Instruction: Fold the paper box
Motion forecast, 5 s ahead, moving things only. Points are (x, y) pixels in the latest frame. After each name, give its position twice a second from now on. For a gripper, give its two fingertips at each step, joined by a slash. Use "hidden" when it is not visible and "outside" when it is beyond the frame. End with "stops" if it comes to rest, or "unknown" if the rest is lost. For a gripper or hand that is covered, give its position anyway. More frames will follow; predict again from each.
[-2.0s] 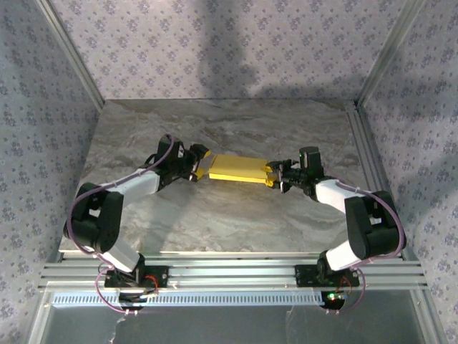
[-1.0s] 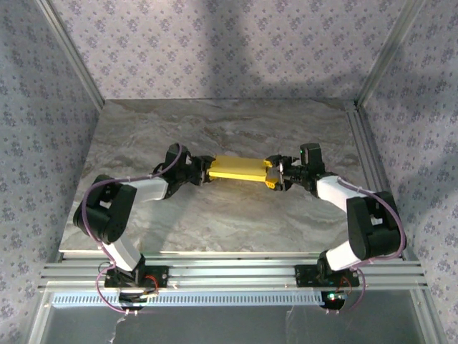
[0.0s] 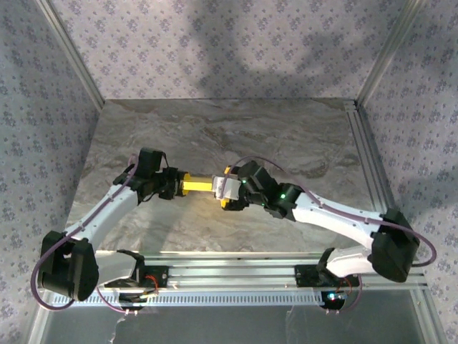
yellow paper box: (213, 185) (214, 186) (221, 190) (227, 194) (228, 197) stops
robot's left gripper: (188, 188)/(189, 180) (188, 188)/(189, 180) (180, 188)/(183, 172) (192, 167)/(195, 167) (193, 184)/(198, 186) (193, 185)/(198, 188) (197, 185)/(197, 185) stops
robot's right gripper: (223, 198)/(227, 174) (218, 191)/(219, 177) (224, 191)/(225, 184) (235, 200)/(235, 193) stops

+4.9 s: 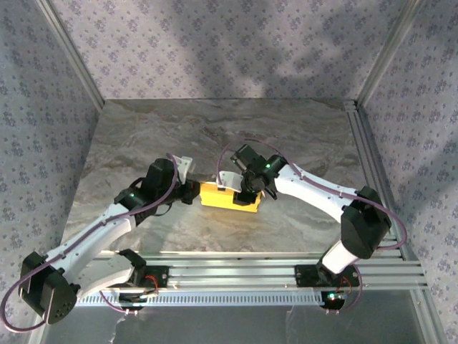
robot's right gripper: (236, 199)/(237, 192) (236, 199)/(238, 192) (234, 198)/(236, 188) (233, 197)/(235, 185) (232, 188)/(237, 173) (257, 167)/(266, 160) (266, 189)/(273, 186) (262, 195)/(269, 192) (259, 194)/(266, 191) (260, 193)/(263, 192) (261, 190)/(261, 190)

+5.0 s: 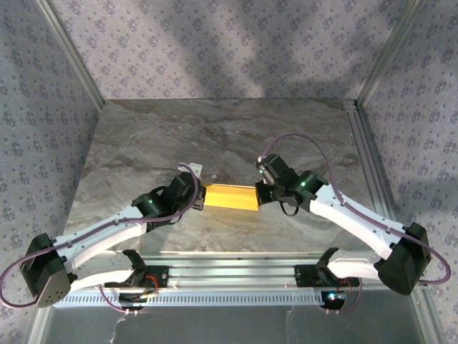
robot's right gripper: (261, 190)/(261, 190) (260, 186)/(260, 186) (261, 185)/(261, 185) (261, 183)/(261, 183) (260, 184)/(260, 184) (260, 184)/(260, 184) (256, 190)/(263, 188) (254, 184)/(267, 183) (258, 178)/(267, 180) (258, 180)/(262, 181) (259, 181)/(262, 181)

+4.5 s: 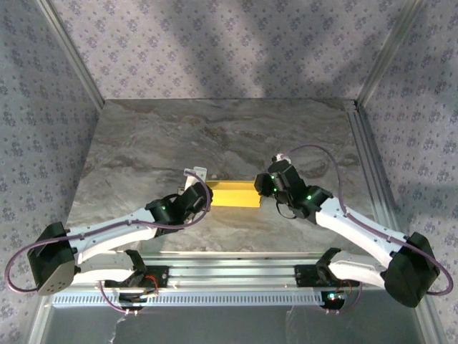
robot's left gripper: (203, 187)/(203, 187) (203, 187)/(203, 187) (202, 189)/(204, 189) (193, 192)/(206, 194) (194, 195)/(205, 190) (200, 203)/(208, 193) (205, 198)/(207, 194) (207, 196)/(209, 193) (204, 194)/(209, 189) (193, 203)/(200, 197) (198, 195)/(201, 194)

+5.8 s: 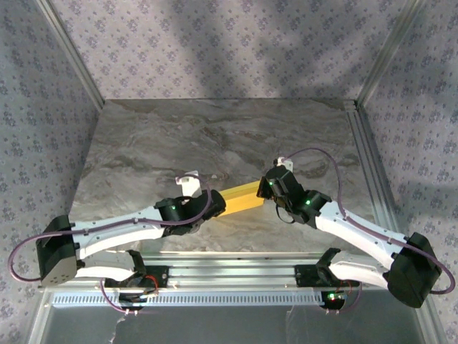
robot's left gripper: (202, 193)/(203, 193) (202, 193)/(202, 193) (203, 195)/(203, 195) (190, 199)/(204, 195) (203, 190)/(222, 196) (216, 185)/(230, 198) (224, 189)/(234, 206) (224, 196)/(232, 211) stops
robot's right gripper: (264, 181)/(264, 181) (264, 181)/(264, 181) (264, 181)/(264, 181) (264, 181)/(264, 181) (264, 181)/(264, 181) (264, 181)/(264, 181) (263, 179)/(263, 179) (263, 179)/(263, 179) (263, 179)/(263, 179) (265, 179)/(265, 179) (272, 171)/(281, 174)

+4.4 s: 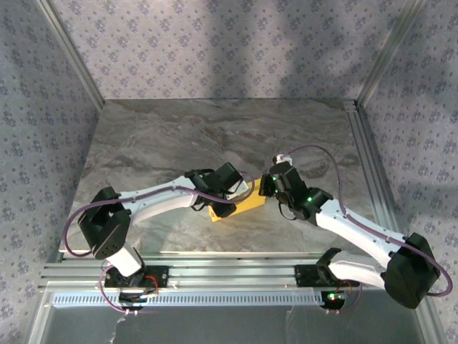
yellow paper box: (237, 200) (237, 200) (238, 200) (238, 200) (236, 200) (234, 198) (229, 191) (228, 190) stops
robot's left gripper: (222, 198)/(229, 209) (223, 198)/(230, 209) (223, 198)/(230, 209) (223, 198)/(230, 209) (222, 198)/(229, 208) (219, 197)/(226, 207) (217, 198)/(218, 200) (217, 198)/(218, 199) (216, 197)/(217, 199) (215, 196)/(217, 198) (214, 193)/(219, 199)
robot's right gripper: (264, 179)/(264, 179) (272, 174)/(281, 177) (267, 174)/(269, 174) (267, 174)/(267, 174) (266, 173)/(266, 173) (267, 173)/(277, 174) (266, 174)/(270, 177) (253, 168)/(261, 174) (254, 165)/(258, 170) (252, 165)/(254, 167) (252, 166)/(253, 167)

